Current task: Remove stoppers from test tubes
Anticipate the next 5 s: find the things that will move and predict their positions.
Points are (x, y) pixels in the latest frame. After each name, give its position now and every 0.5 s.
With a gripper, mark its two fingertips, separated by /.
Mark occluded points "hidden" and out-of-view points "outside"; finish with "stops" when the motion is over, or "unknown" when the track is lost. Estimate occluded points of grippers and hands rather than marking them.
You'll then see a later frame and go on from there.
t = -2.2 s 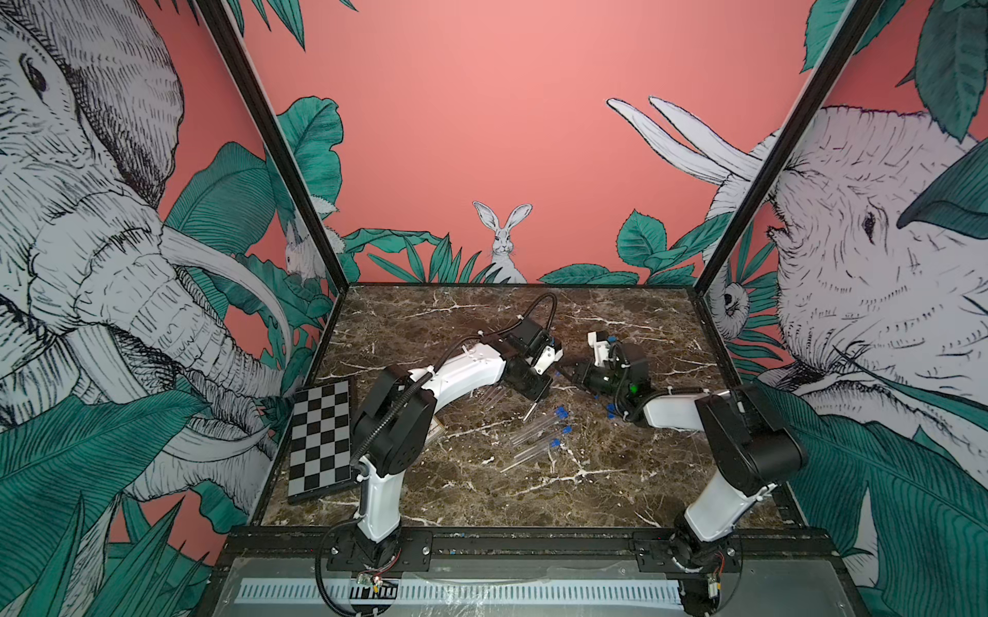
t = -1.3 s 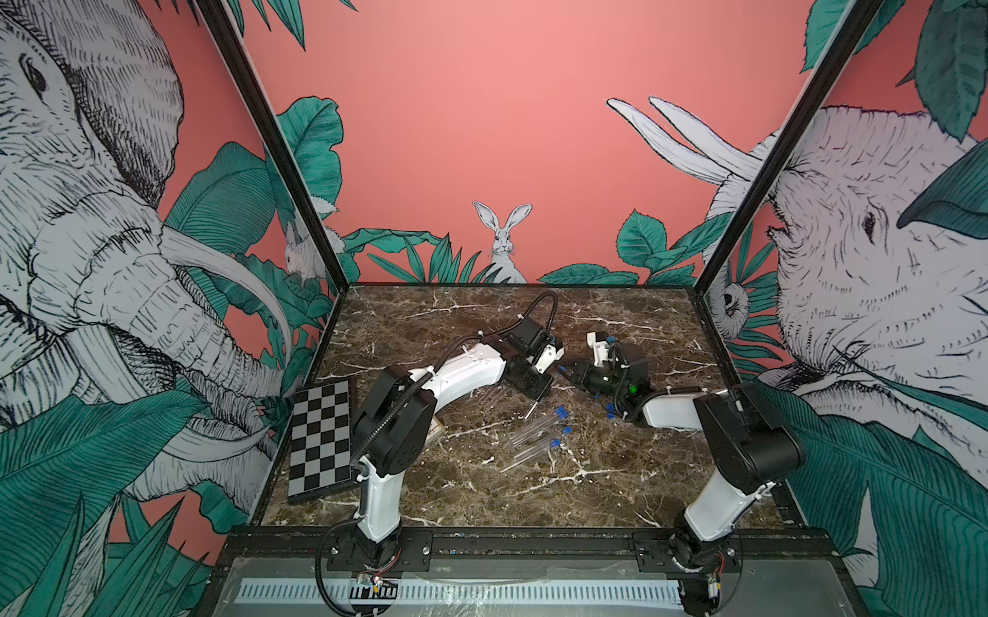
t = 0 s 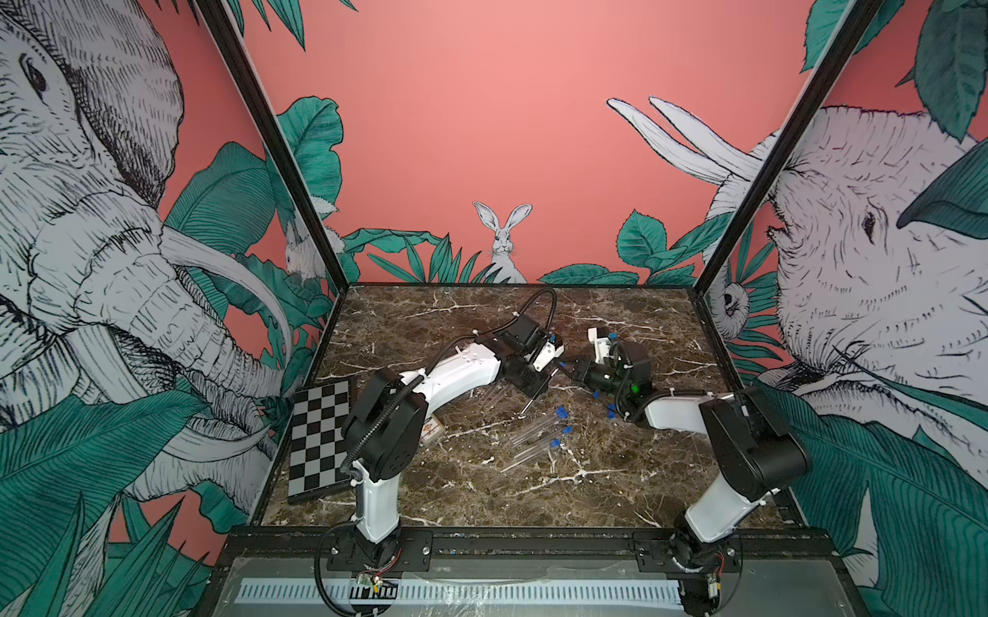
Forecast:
clear test tube: (540, 392) (540, 392) (541, 391) (542, 390) (542, 390) (542, 390) (542, 389) (542, 389) (542, 389) (533, 393) (515, 402)
blue stopper: (562, 366) (563, 365) (564, 364) (567, 362) (567, 362) (567, 362) (567, 362) (568, 362) (568, 362) (575, 359) (584, 353)
left gripper: (543, 384)/(548, 387) (543, 384)/(548, 387) (544, 384)/(548, 387) (545, 383)/(550, 386) (545, 383)/(550, 386) (545, 383)/(550, 386) (545, 383)/(550, 386) (545, 383)/(550, 386) (545, 383)/(550, 386) (537, 385)/(541, 389) (521, 393)/(525, 397)
right gripper: (559, 362)/(559, 369) (560, 362)/(560, 368) (561, 361)/(561, 367) (563, 359)/(563, 366) (563, 359)/(563, 366) (564, 359)/(564, 365) (564, 359)/(564, 365) (565, 358)/(565, 364) (565, 358)/(565, 364) (571, 354)/(571, 360) (581, 348)/(581, 354)

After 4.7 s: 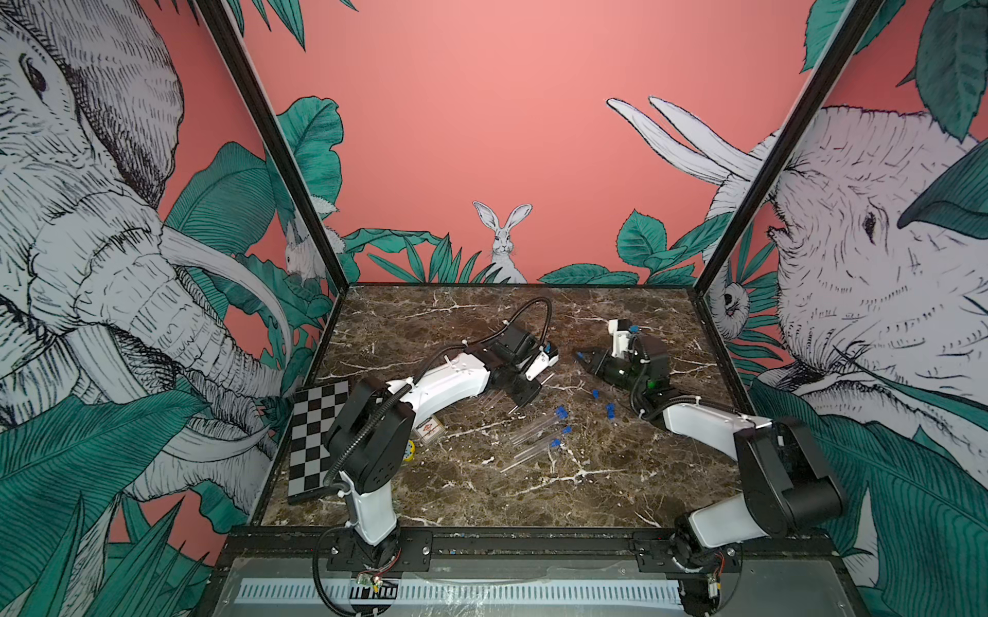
clear test tube: (526, 396) (508, 406) stops
blue stopper: (579, 356) (588, 350) (599, 378) (603, 401) (601, 405) stops
left gripper: (531, 387)/(536, 392) (514, 396)/(519, 401) (511, 395)/(516, 400) (511, 396)/(516, 401) (508, 394)/(517, 402) (506, 393)/(517, 403) (509, 394)/(520, 404) (520, 400)/(530, 409) (533, 410)/(542, 419) stops
right gripper: (574, 352)/(574, 358) (585, 346)/(585, 352) (596, 375)/(596, 381) (602, 398)/(602, 404) (596, 401)/(598, 407) (593, 402)/(596, 409) (594, 402)/(597, 410) (592, 398)/(594, 408) (588, 391)/(589, 403) stops

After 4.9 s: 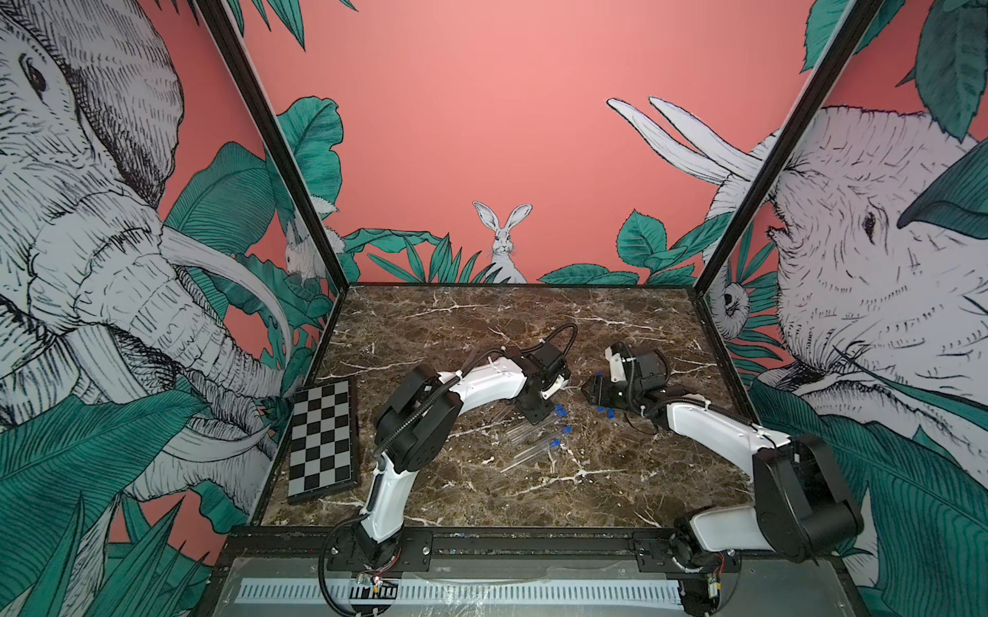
clear test tube: (533, 426) (533, 426) (533, 426) (533, 414) (535, 404) (537, 402) stops
blue stopper: (559, 410) (559, 410) (559, 410) (559, 397) (560, 385) (562, 381) stops
left gripper: (534, 415)/(543, 424) (537, 418)/(543, 425) (538, 419)/(542, 424) (539, 407)/(543, 412) (539, 397)/(544, 401) stops
right gripper: (584, 384)/(585, 396) (585, 384)/(586, 396) (585, 384)/(587, 396) (582, 382)/(584, 395) (578, 379)/(579, 391) (570, 375)/(571, 387) (563, 371)/(563, 382) stops

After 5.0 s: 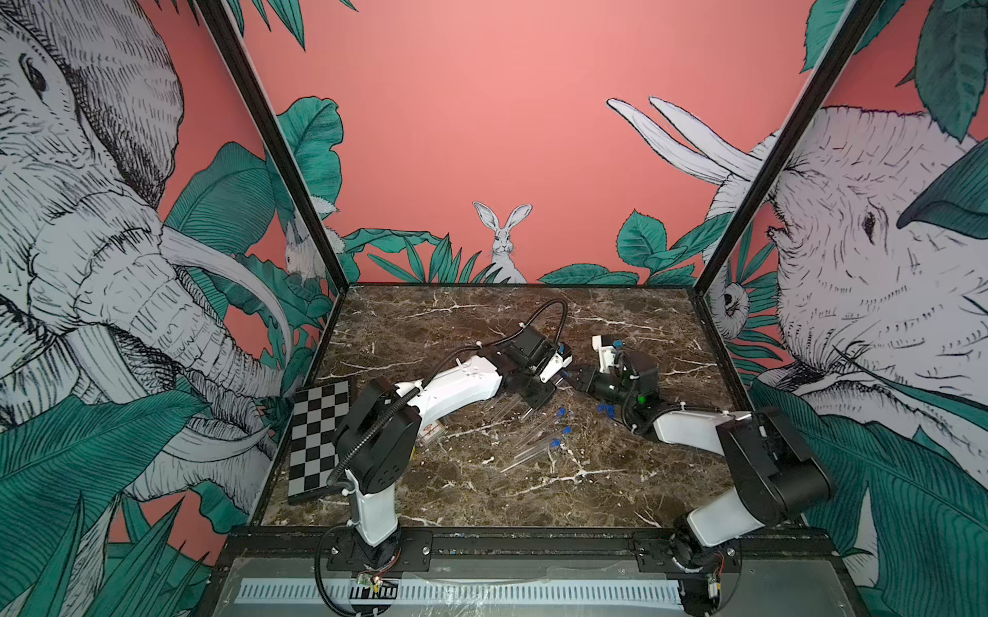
clear test tube: (540, 398) (540, 396) (540, 395) (541, 394) (541, 393) (542, 392) (526, 398) (519, 405) stops
blue stopper: (563, 375) (565, 372) (565, 370) (566, 369) (567, 368) (569, 367) (577, 360) (588, 365) (595, 383) (600, 402) (606, 421)
left gripper: (543, 392)/(548, 395) (543, 390)/(548, 393) (543, 389)/(548, 392) (544, 388)/(549, 391) (545, 387)/(549, 390) (545, 386)/(550, 389) (531, 390)/(536, 394) (525, 396)/(530, 401) (528, 400)/(533, 404) stops
right gripper: (560, 372)/(560, 378) (562, 369)/(562, 375) (562, 367)/(562, 373) (563, 365)/(563, 372) (564, 364)/(564, 370) (566, 362)/(566, 369) (573, 355)/(573, 361) (583, 360)/(583, 366) (591, 379)/(591, 385) (598, 398)/(598, 405) (605, 418)/(605, 424)

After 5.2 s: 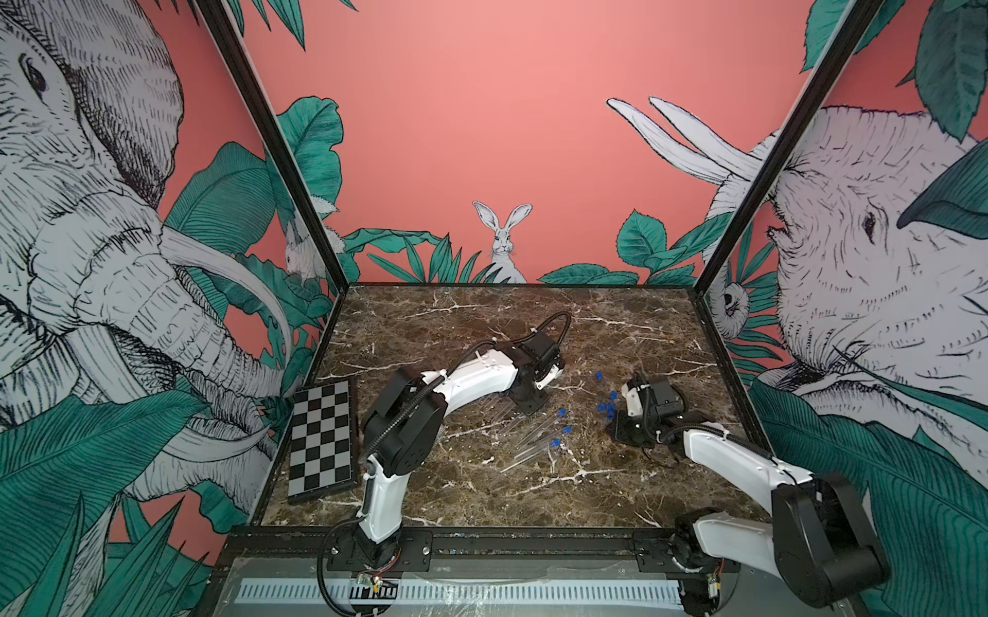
left gripper: (529, 406)/(534, 410) (526, 403)/(536, 412) (529, 393)/(540, 403) (529, 392)/(540, 401) (522, 401)/(533, 410) (523, 408)/(534, 417) (530, 412)/(540, 421) (536, 416)/(545, 425) stops
right gripper: (608, 426)/(608, 432) (605, 426)/(605, 432) (604, 421)/(605, 432) (601, 412)/(604, 426) (595, 406)/(598, 420) stops

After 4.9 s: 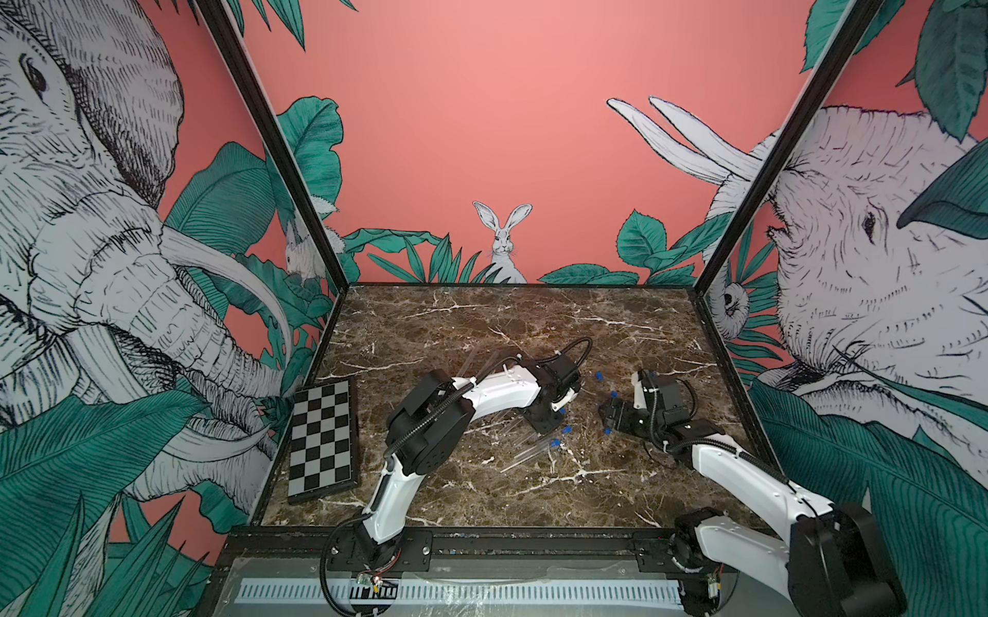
clear test tube: (537, 432) (535, 413) (544, 403) (546, 403) (548, 403) stops
blue stopper: (563, 413) (560, 392) (567, 380) (568, 379) (570, 379) (570, 379) (570, 379) (571, 379) (575, 378) stops
left gripper: (543, 424)/(546, 429) (540, 404)/(544, 408) (547, 395)/(552, 400) (548, 395)/(553, 400) (550, 395)/(554, 400) stops
right gripper: (597, 407)/(601, 421) (586, 398)/(590, 412) (579, 385)/(581, 397) (567, 378)/(567, 389) (567, 375)/(565, 386) (567, 375)/(565, 383) (567, 375)/(565, 382) (568, 375)/(566, 381) (572, 375)/(570, 381) stops

